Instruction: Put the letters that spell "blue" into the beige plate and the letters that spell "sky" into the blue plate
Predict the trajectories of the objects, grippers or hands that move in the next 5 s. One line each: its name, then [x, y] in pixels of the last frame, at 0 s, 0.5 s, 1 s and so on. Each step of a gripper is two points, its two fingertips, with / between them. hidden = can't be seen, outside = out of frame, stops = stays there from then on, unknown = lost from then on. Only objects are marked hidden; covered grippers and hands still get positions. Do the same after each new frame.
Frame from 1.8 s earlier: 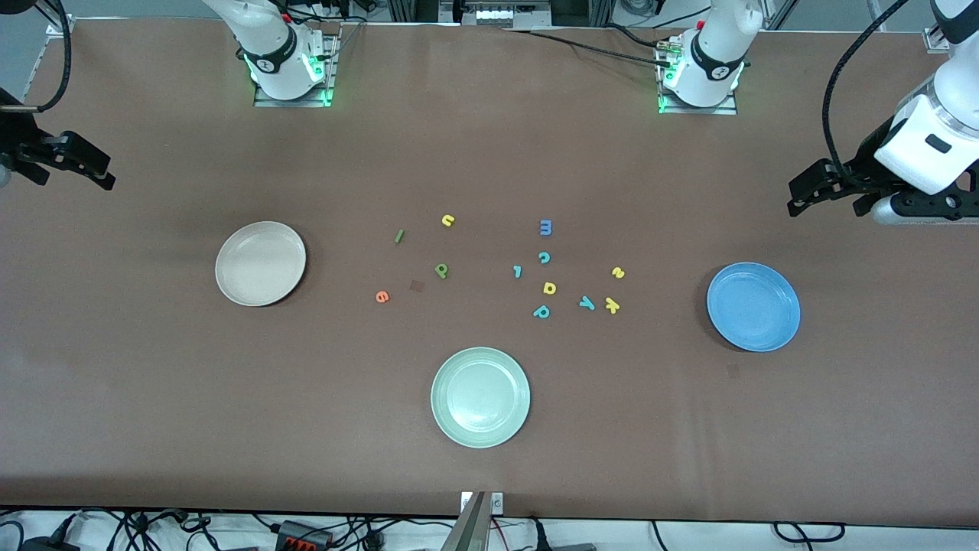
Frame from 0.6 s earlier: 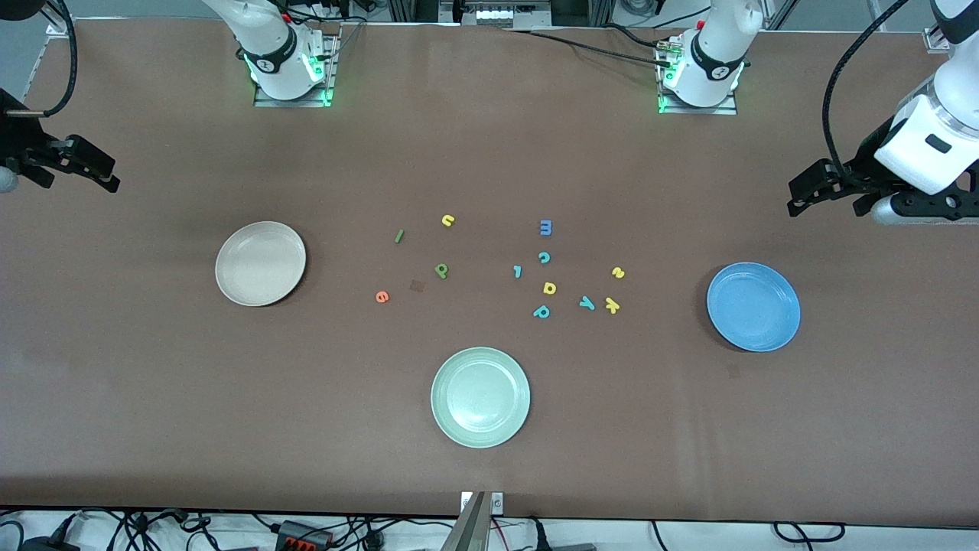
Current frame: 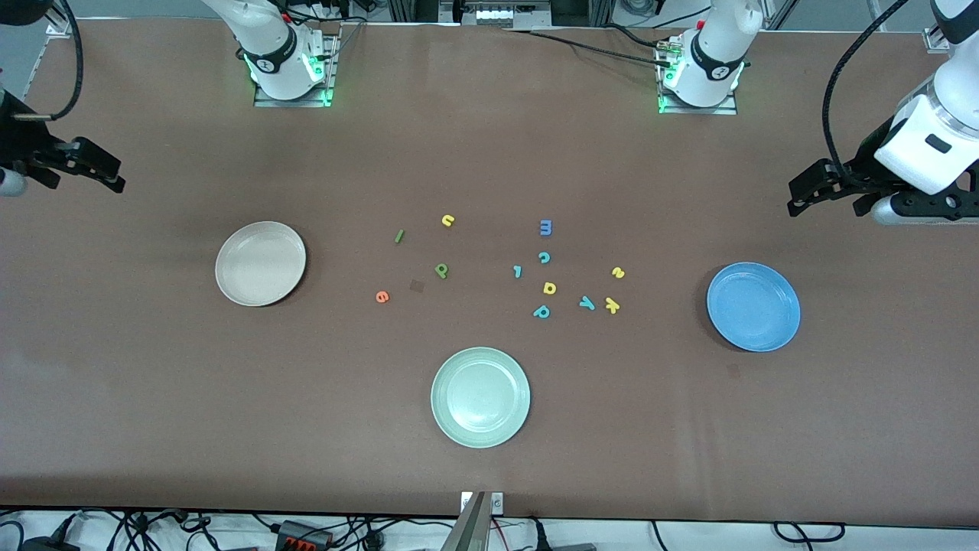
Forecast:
robot's left gripper: [792, 212]/[852, 212] [787, 215]/[846, 215] [722, 248]/[776, 252] [644, 291]/[691, 299] [610, 311]/[650, 303] [611, 312]/[649, 300] [607, 313]/[643, 300] [605, 309]/[636, 298] [603, 307]/[620, 300] [607, 306]/[615, 302] [649, 309]/[659, 307]
robot's right gripper: [62, 186]/[121, 189] [136, 220]/[190, 218] [176, 242]/[229, 236] [268, 275]/[314, 264] [324, 268]/[366, 266] [352, 253]/[389, 257] [376, 237]/[406, 243] [384, 233]/[408, 238] [393, 235]/[404, 237] [389, 247]/[392, 248] [311, 267]/[315, 267]

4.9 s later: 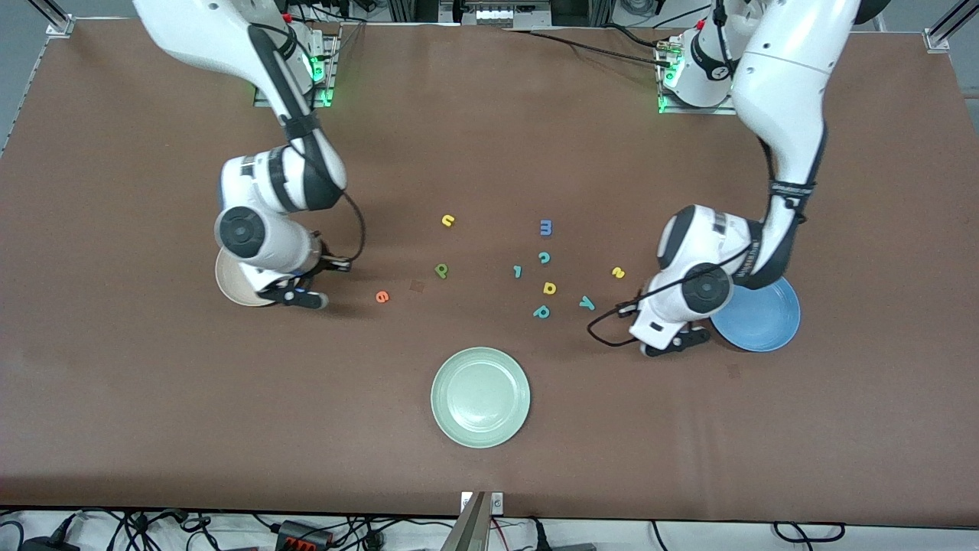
robot's left gripper: [632, 306]/[642, 304] [725, 315]/[736, 315] [743, 306]/[754, 307] [703, 309]/[737, 315] [640, 310]/[681, 319] [605, 284]/[645, 287] [598, 270]/[635, 271] [605, 269]/[633, 271] [614, 272]/[625, 272] [636, 280]/[648, 281] [731, 289]/[744, 291]
robot's right gripper: [332, 266]/[336, 266] [257, 255]/[261, 255] [251, 256]/[262, 257] [294, 284]/[335, 277] [383, 295]/[421, 276] [417, 290]/[450, 269] [426, 278]/[451, 260] [429, 279]/[450, 264] [431, 278]/[449, 266] [434, 276]/[444, 270] [386, 291]/[397, 286]

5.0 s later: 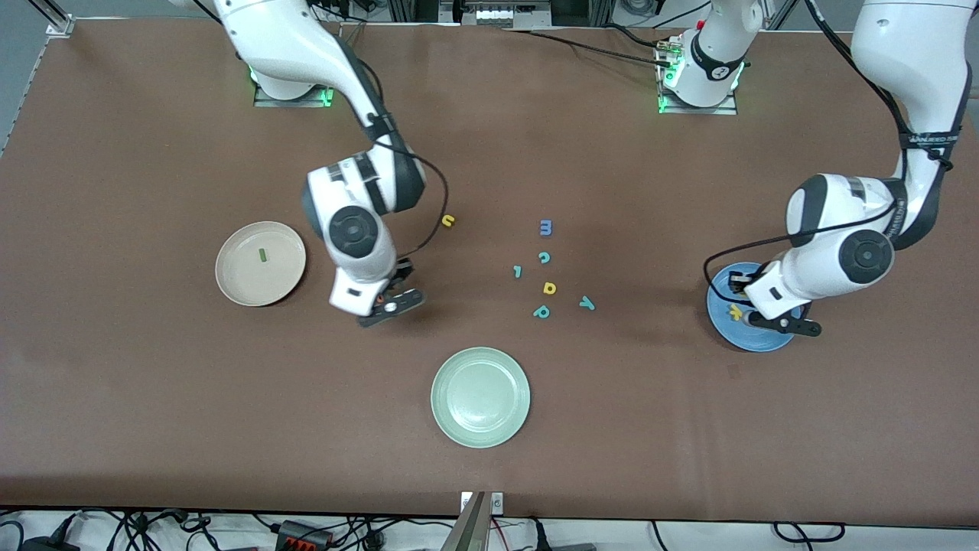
robot's left gripper: [737, 289]/[749, 292] [743, 297]/[762, 301] [690, 304]/[735, 318] [623, 305]/[666, 302] [576, 302]/[615, 296] [576, 306]/[604, 302] [573, 305]/[598, 301] [576, 303]/[597, 300] [583, 304]/[594, 302] [587, 306]/[597, 305] [644, 322]/[655, 320]
robot's right gripper: [375, 292]/[387, 287] [289, 275]/[302, 273] [275, 254]/[287, 253] [261, 260]/[292, 259] [354, 246]/[394, 246] [414, 235]/[452, 221] [431, 233]/[458, 213] [441, 222]/[459, 206] [440, 223]/[457, 207] [440, 228]/[457, 212] [441, 227]/[455, 215]

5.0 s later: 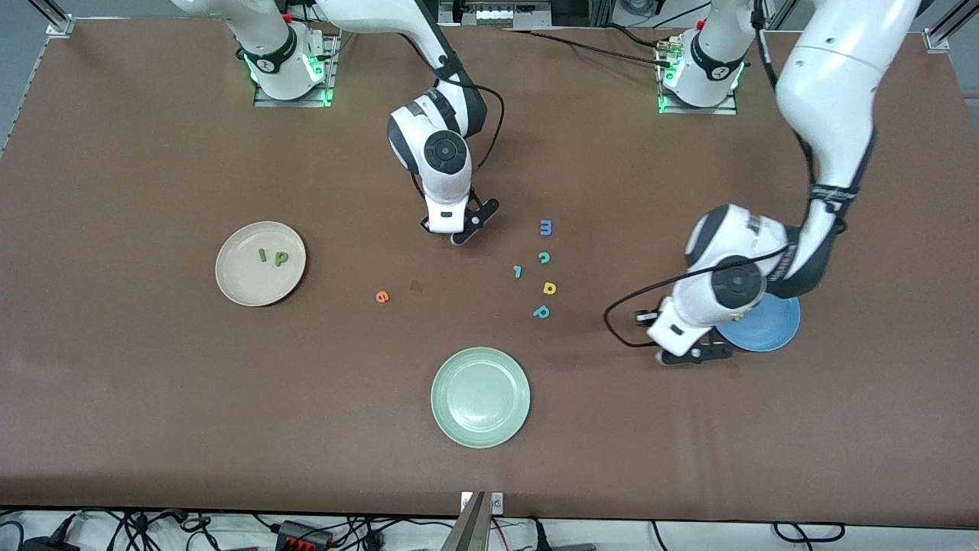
robot's left gripper: [653, 322]/[664, 321] [737, 305]/[749, 305] [733, 297]/[763, 298] [736, 318]/[783, 319] [760, 295]/[816, 301] [782, 258]/[843, 269] [816, 219]/[880, 225] [810, 221]/[872, 227] stops
robot's right gripper: [442, 227]/[454, 215] [443, 227]/[450, 220] [432, 242]/[440, 236] [352, 274]/[362, 270] [281, 251]/[292, 248] [233, 250]/[244, 249] [235, 262]/[270, 260] [276, 308]/[320, 299] [345, 309]/[386, 299] [359, 300]/[396, 293] [367, 298]/[388, 294]

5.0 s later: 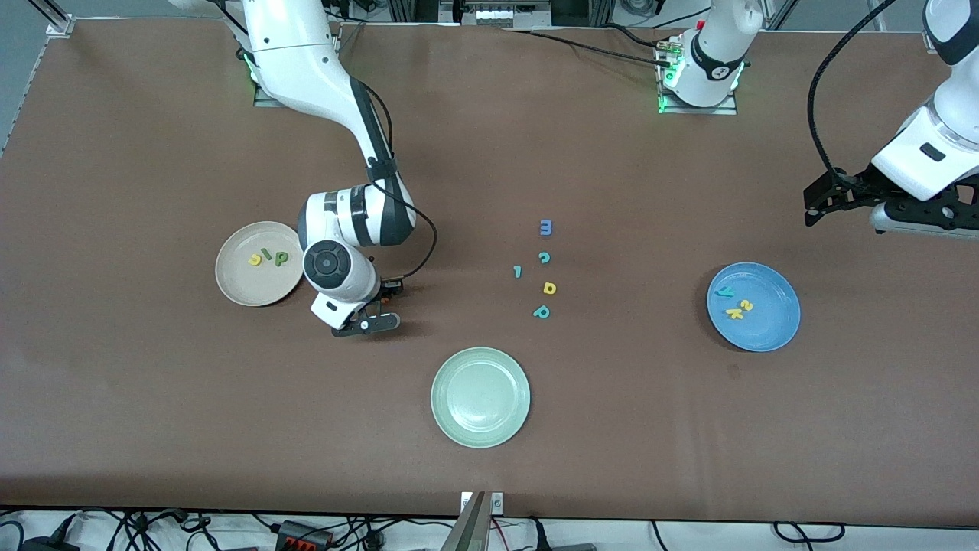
robot's right gripper: [367, 298]/[388, 295] [372, 298]/[383, 296] [367, 301]/[379, 299] [300, 280]/[312, 279] [264, 256]/[276, 254] [238, 270]/[272, 268] [204, 281]/[251, 283] [180, 288]/[229, 291] [142, 279]/[198, 282] [28, 248]/[85, 256] [24, 228]/[85, 234]

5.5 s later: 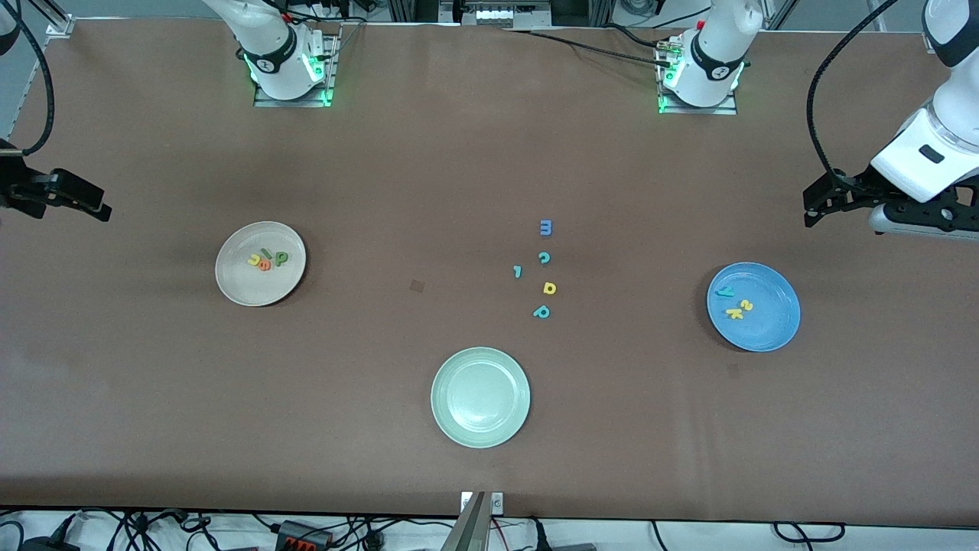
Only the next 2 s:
robot's right gripper: [47, 214]/[107, 217] [52, 198]/[111, 201] stops

